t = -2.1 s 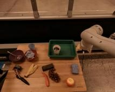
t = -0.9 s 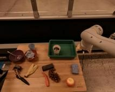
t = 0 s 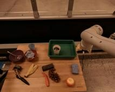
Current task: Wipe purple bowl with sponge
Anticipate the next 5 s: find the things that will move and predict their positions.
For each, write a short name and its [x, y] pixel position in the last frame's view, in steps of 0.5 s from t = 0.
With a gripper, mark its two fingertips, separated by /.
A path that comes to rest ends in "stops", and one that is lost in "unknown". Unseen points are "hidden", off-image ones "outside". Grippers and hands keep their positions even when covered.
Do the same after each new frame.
blue sponge: [75, 69] [75, 69] [75, 69] [75, 69] [75, 69] [75, 69] [75, 69] [74, 69] [74, 68] [72, 61] [68, 52]
robot's right gripper: [77, 50]/[88, 51] [72, 51]/[84, 51] [66, 56]/[77, 56] [67, 57]/[78, 57] [67, 58]/[77, 58] [70, 64]/[80, 65] [69, 67]/[79, 69] [71, 69]/[76, 70] [74, 68]/[74, 68] [74, 62]/[75, 62] [68, 51]/[69, 51]

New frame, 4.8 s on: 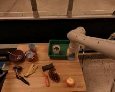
blue sponge: [71, 56] [62, 47] [62, 47] [59, 48] [50, 48] [39, 48] [33, 48] [30, 49] [23, 50] [18, 51] [17, 52]
robot's right gripper: [72, 56]/[73, 56] [63, 47]/[63, 47] [63, 47]/[64, 47] [62, 47]/[63, 47] [51, 47]/[51, 46] [36, 47]/[36, 46] [33, 47]/[34, 47] [32, 47]/[33, 47] [23, 48]/[23, 48] [18, 51]/[19, 51] [17, 51]/[18, 51]

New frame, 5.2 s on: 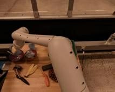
blue sponge: [17, 52] [16, 55] [15, 56] [14, 56] [19, 54] [18, 50] [15, 52] [12, 56] [16, 55] [18, 53] [15, 53]
robot's right gripper: [17, 51]/[18, 51] [16, 54]/[17, 54] [15, 55]/[16, 54] [14, 57]/[15, 56] [20, 53]/[20, 53] [18, 49]/[18, 49] [15, 52]/[16, 51] [11, 55]/[12, 54] [17, 55]/[17, 54] [19, 51]/[19, 51] [14, 52]/[15, 51]

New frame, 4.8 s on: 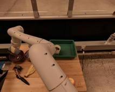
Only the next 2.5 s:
blue sponge: [16, 52] [15, 55] [18, 55] [20, 53] [14, 53] [13, 57]
robot's right gripper: [17, 51]/[17, 50] [13, 54]/[13, 54] [18, 55]/[19, 55] [20, 53]/[21, 52] [15, 53]/[15, 52] [13, 56]/[13, 56]

